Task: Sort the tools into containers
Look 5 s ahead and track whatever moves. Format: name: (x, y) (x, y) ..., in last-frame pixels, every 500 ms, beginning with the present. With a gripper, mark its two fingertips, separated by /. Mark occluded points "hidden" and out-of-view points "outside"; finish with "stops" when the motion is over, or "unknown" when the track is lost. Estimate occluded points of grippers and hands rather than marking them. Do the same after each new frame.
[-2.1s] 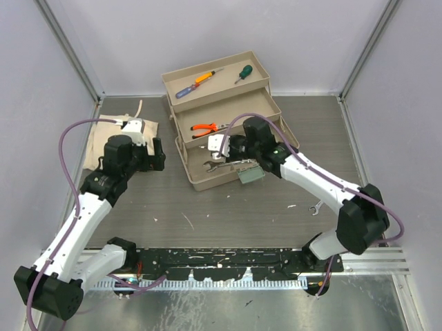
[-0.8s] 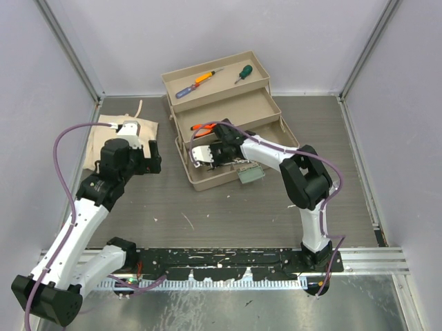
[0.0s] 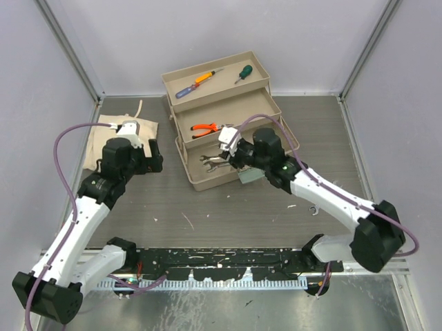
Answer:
medium silver wrench: (326, 197) (326, 197) (326, 197) (326, 197) (326, 197) (323, 194) (314, 192) (302, 190) (290, 189) (274, 195) (254, 217)
robot's left gripper: (135, 158)/(161, 157) (135, 151)/(160, 146) (139, 151)/(164, 146) (147, 150)/(171, 146) (154, 152)/(177, 149) (156, 152)/(179, 149) (155, 153)/(177, 149) (150, 154)/(173, 150) stops
robot's right gripper: (220, 154)/(223, 147) (250, 146)/(265, 143) (294, 150)/(315, 158) (313, 171)/(329, 185) (321, 181)/(333, 196) (322, 183)/(328, 193) (318, 182)/(322, 188) (295, 182)/(302, 187) (287, 189)/(292, 191) (270, 195)/(273, 197) (253, 215)/(256, 215)

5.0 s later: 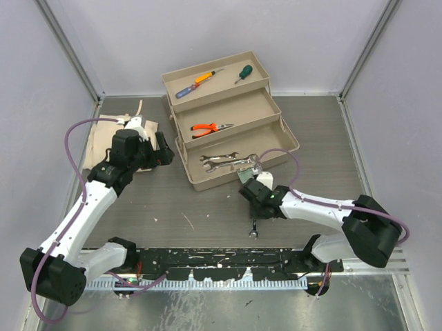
medium silver wrench: (255, 217) (241, 220) (227, 219) (224, 215) (224, 214) (224, 214) (224, 214) (219, 221) stops
robot's left gripper: (149, 157)/(172, 153) (137, 155)/(162, 150) (121, 160)/(146, 151) (117, 164)/(141, 153) (119, 164)/(142, 153) (120, 164)/(143, 153) (121, 164)/(144, 153) (124, 164)/(147, 153) (127, 163)/(149, 153) (133, 171)/(153, 158) (141, 178)/(158, 162)
robot's right gripper: (254, 215)/(257, 215) (238, 219)/(241, 217) (225, 219)/(227, 216) (223, 214)/(224, 211) (220, 215)/(222, 207) (213, 213)/(221, 202) (213, 213)/(219, 206) (211, 217)/(213, 212) (208, 221)/(212, 212) (222, 223)/(232, 213) (228, 230)/(239, 220)

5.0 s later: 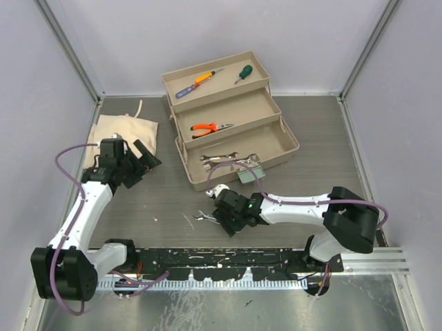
medium silver wrench: (217, 221) (217, 221) (209, 221) (193, 215) (178, 209) (175, 210) stops
robot's left gripper: (142, 177)/(159, 162) (144, 177)/(160, 162) (146, 184)/(161, 168) (147, 202)/(161, 184) (150, 204)/(161, 188) (153, 205)/(165, 192) (149, 205)/(161, 191) (147, 201)/(160, 187) (149, 201)/(161, 187) (148, 203)/(160, 189) (153, 202)/(163, 192)
robot's right gripper: (228, 230)/(238, 220) (232, 231)/(240, 222) (231, 231)/(238, 225) (207, 223)/(214, 218) (191, 217)/(199, 212) (190, 215)/(196, 212) (190, 217)/(200, 211) (184, 221)/(193, 212) (189, 220)/(195, 213) (188, 221)/(195, 215) (188, 223)/(194, 219)

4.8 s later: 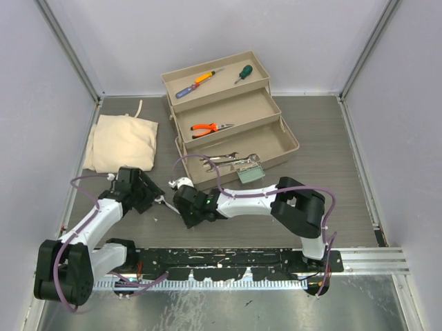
robot's left gripper: (151, 204)/(162, 192) (154, 199)/(164, 189) (153, 200)/(163, 190) (153, 201)/(163, 190) (153, 201)/(163, 190) (153, 202)/(163, 192) (156, 200)/(165, 192) (161, 196)/(167, 191) (163, 195)/(164, 194) (163, 197)/(164, 196) (155, 197)/(165, 189)
robot's right gripper: (187, 223)/(194, 218) (187, 223)/(194, 219) (182, 226)/(194, 217) (181, 225)/(192, 218) (181, 226)/(189, 220) (182, 226)/(189, 220) (183, 225)/(190, 220) (182, 225)/(190, 220) (182, 224)/(189, 220) (185, 222)/(189, 220) (201, 217)/(207, 214)

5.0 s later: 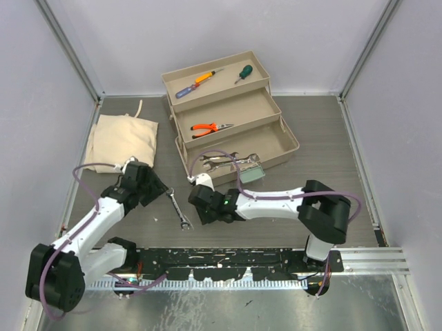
medium silver wrench: (178, 209) (178, 209) (178, 209) (178, 209) (178, 209) (178, 209) (180, 207) (188, 201) (192, 198) stops
robot's left gripper: (155, 196)/(166, 188) (160, 197)/(175, 191) (162, 196)/(176, 191) (164, 195)/(176, 191) (164, 194)/(175, 190) (165, 193)/(174, 190) (166, 193)/(175, 190) (178, 184)/(185, 181) (181, 183)/(188, 179) stops
robot's right gripper: (202, 217)/(208, 213) (218, 219)/(225, 216) (218, 220)/(224, 217) (218, 220)/(224, 218) (217, 221)/(224, 218) (217, 222)/(223, 219) (213, 221)/(219, 219) (195, 221)/(204, 219) (201, 216)/(212, 215) (195, 214)/(202, 215) (194, 214)/(197, 214)

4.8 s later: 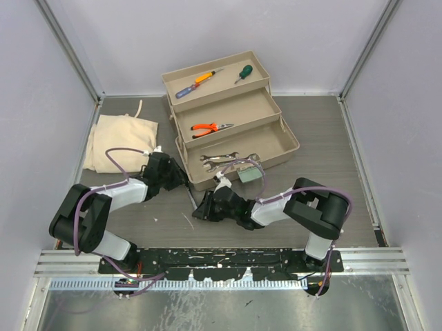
medium silver wrench: (192, 198) (192, 198) (193, 198) (187, 199) (180, 202) (176, 201) (168, 189) (166, 159) (204, 142) (231, 150) (231, 152)
robot's left gripper: (182, 183)/(188, 179) (183, 183)/(189, 179) (173, 199)/(185, 191) (173, 204)/(184, 195) (177, 203)/(185, 196) (182, 197)/(183, 195) (169, 189)/(171, 188) (169, 155)/(172, 155) (209, 140)/(212, 142) (239, 147)/(240, 150) (242, 152)/(243, 155)
robot's right gripper: (194, 214)/(199, 214) (195, 214)/(197, 214) (196, 215)/(198, 215) (193, 219)/(195, 218) (189, 220)/(191, 220) (185, 218)/(187, 217) (187, 207)/(196, 204) (225, 197)/(237, 196) (241, 201)/(252, 201) (248, 204)/(259, 204) (254, 206)/(264, 207)

